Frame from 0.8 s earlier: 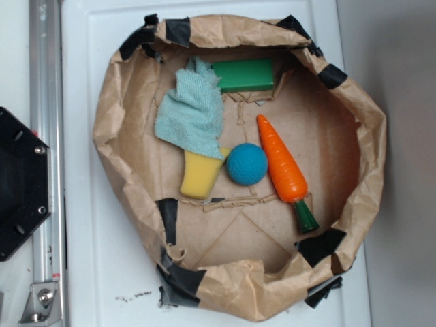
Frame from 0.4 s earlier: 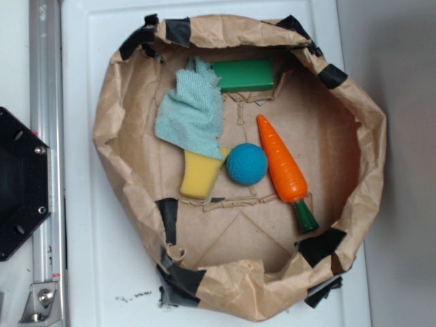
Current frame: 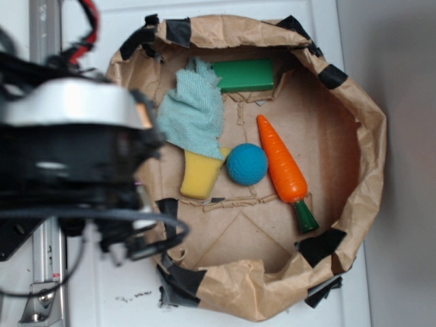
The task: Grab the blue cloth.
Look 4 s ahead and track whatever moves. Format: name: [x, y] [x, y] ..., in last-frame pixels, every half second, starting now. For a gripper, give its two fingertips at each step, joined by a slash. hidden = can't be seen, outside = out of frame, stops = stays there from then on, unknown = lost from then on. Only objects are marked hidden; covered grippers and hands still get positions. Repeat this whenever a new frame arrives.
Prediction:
light blue cloth: [192, 111] [192, 111] [192, 111] [191, 111] [187, 109] [186, 101] [188, 100] [190, 94] [195, 87]
yellow sponge: [202, 170] [202, 170] [202, 170] [201, 170] [197, 169] [197, 166] [197, 166] [193, 161] [189, 164]
blue ball: [247, 164] [247, 164] [247, 164] [245, 164] [238, 162] [243, 152] [245, 151] [240, 147] [238, 144]
black robot gripper: [140, 228]/[140, 112] [188, 186]/[170, 84] [217, 160]/[187, 78] [244, 151]/[214, 72] [221, 148]/[192, 76] [223, 134]/[197, 72] [230, 135]/[206, 72] [224, 136]/[210, 69] [236, 157]/[232, 61]

